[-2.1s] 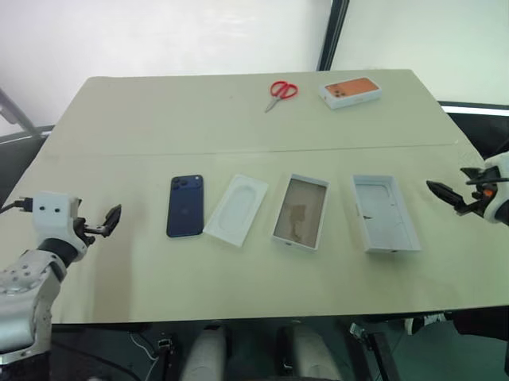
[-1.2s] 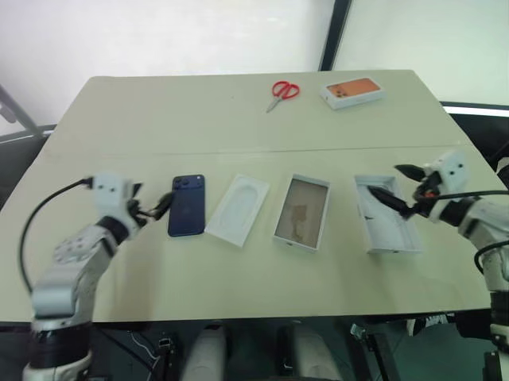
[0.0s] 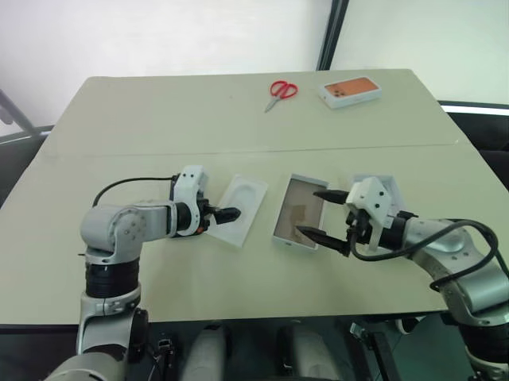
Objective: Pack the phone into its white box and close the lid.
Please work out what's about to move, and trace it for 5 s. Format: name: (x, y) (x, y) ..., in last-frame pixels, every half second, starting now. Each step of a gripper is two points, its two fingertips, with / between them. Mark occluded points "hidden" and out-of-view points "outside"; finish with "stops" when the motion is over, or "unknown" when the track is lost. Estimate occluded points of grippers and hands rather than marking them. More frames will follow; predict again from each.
white insert tray: (236, 210) (261, 203) (292, 194) (306, 211) (303, 212) (302, 210) stops
left gripper: (240, 212)/(227, 219) (254, 204)/(250, 207) (275, 193)/(272, 197) (289, 206)/(286, 210) (261, 194)/(243, 191) (242, 217)/(220, 197) (243, 240)/(225, 212) (244, 243)/(225, 215) (240, 238)/(220, 212) (234, 240)/(214, 214) (242, 258)/(225, 225)
right gripper: (296, 227)/(313, 194) (304, 226)/(321, 193) (313, 224)/(331, 192) (318, 225)/(336, 194) (314, 211)/(325, 193) (308, 199)/(312, 194) (305, 199)/(307, 196) (302, 205)/(303, 202) (299, 221)/(301, 214) (298, 234)/(303, 211) (302, 244)/(303, 240)

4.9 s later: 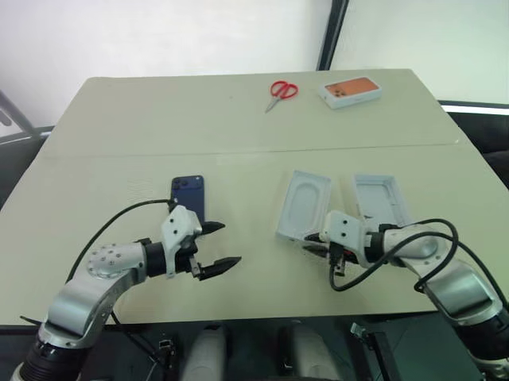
dark blue phone: (185, 206) (185, 206) (185, 206) (185, 206) (185, 205) (185, 204) (185, 203) (186, 202) (201, 196) (255, 184) (274, 197)
white insert tray: (305, 206) (292, 208) (282, 209) stops
white box base: (305, 209) (292, 210) (282, 211) stops
left gripper: (242, 258)/(225, 225) (238, 253)/(220, 222) (232, 246)/(213, 218) (172, 198)/(144, 198) (176, 201)/(153, 207) (187, 203)/(170, 212) (191, 205)/(178, 214) (184, 207)/(177, 213) (189, 201)/(188, 206) (243, 190)/(242, 195) (264, 198)/(263, 203)
right gripper: (302, 247)/(304, 238) (298, 249)/(298, 233) (293, 255)/(292, 225) (243, 202)/(243, 199) (220, 207)/(220, 204) (207, 213)/(207, 210) (203, 216)/(203, 212) (206, 213)/(206, 210) (229, 201)/(229, 198) (281, 192)/(282, 190) (306, 193)/(307, 191)

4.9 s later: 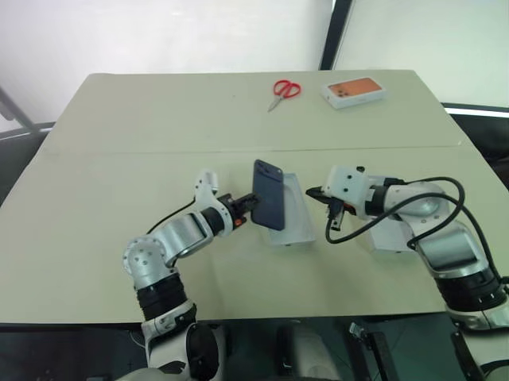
dark blue phone: (268, 195) (298, 204) (290, 204) (288, 208) (287, 209) (286, 209) (284, 208) stops
left gripper: (258, 197)/(258, 202) (286, 204)/(285, 209) (282, 204)/(281, 209) (289, 195)/(275, 214) (258, 204)/(247, 214) (241, 226)/(221, 212) (254, 245)/(236, 219) (269, 257)/(252, 227) (278, 261)/(262, 229) (283, 263)/(266, 231) (262, 260)/(245, 232)
right gripper: (305, 193)/(306, 190) (307, 194)/(308, 192) (309, 194)/(310, 191) (309, 194)/(310, 191) (309, 190)/(310, 188) (309, 202)/(310, 199) (309, 196)/(310, 194) (303, 190)/(304, 187) (295, 188)/(296, 185) (294, 185)/(295, 182) (293, 189)/(294, 187)

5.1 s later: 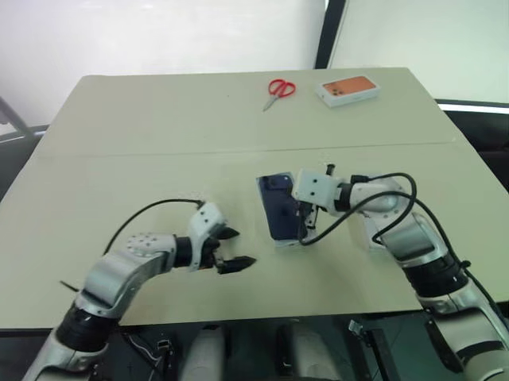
dark blue phone: (282, 207) (284, 208) (285, 209) (286, 209) (287, 209) (288, 209) (294, 211) (302, 213) stops
white insert tray: (284, 209) (285, 209) (285, 209) (286, 209) (287, 209) (288, 209) (294, 211) (302, 213) stops
white box base: (285, 210) (285, 210) (285, 210) (285, 210) (286, 210) (287, 210) (295, 213) (302, 215) stops
white box lid: (385, 214) (385, 214) (385, 214) (385, 214) (385, 214) (385, 214) (386, 214) (389, 214) (389, 214) (386, 211) (357, 190)
left gripper: (256, 260)/(239, 233) (222, 250)/(206, 223) (221, 260)/(207, 228) (228, 253)/(216, 225) (245, 238)/(236, 221) (261, 223)/(257, 217) (273, 219)/(271, 218) (278, 220)/(276, 218) (271, 220)/(269, 219) (270, 230)/(268, 228) (258, 227)/(257, 226)
right gripper: (293, 190)/(293, 188) (271, 218)/(272, 216) (271, 220)/(271, 218) (284, 210)/(285, 207) (296, 210)/(297, 208) (307, 210)/(308, 208) (319, 219)/(320, 216) (332, 221)/(336, 216) (355, 213)/(375, 197) (355, 211)/(374, 204) (337, 190)/(341, 186)

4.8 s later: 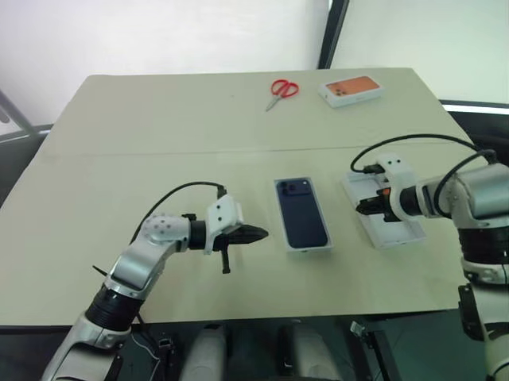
white box lid: (383, 208) (319, 164) (277, 191) (264, 200) (276, 202) (283, 205) (284, 206) (293, 205) (300, 208) (303, 211) (304, 212)
left gripper: (268, 234)/(266, 233) (244, 217)/(243, 216) (235, 212)/(233, 210) (249, 207)/(247, 205) (269, 202)/(268, 200) (265, 201)/(264, 199) (254, 207)/(253, 205) (271, 214)/(269, 212) (276, 218)/(275, 216) stops
right gripper: (355, 209)/(360, 203) (309, 162)/(313, 160) (268, 180)/(272, 182) (266, 174)/(273, 187) (301, 171)/(317, 172) (323, 176)/(338, 169) (321, 187)/(322, 184) (318, 195)/(320, 192) (322, 201)/(323, 199) (325, 206)/(327, 204) (327, 210)/(329, 208)

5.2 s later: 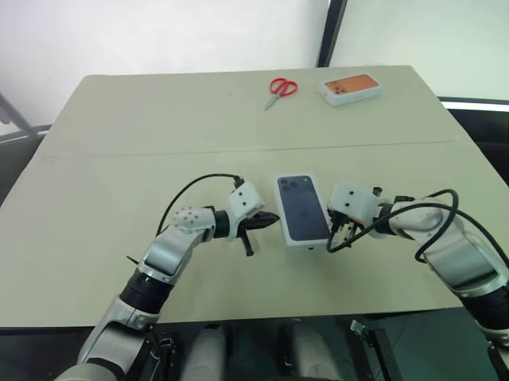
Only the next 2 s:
left gripper: (280, 218)/(278, 217) (286, 208)/(284, 206) (292, 197)/(290, 195) (207, 190)/(205, 189) (169, 206)/(167, 206)
right gripper: (328, 212)/(329, 210) (321, 226)/(323, 223) (315, 240)/(317, 237) (353, 168)/(355, 166) (349, 167)/(351, 165)

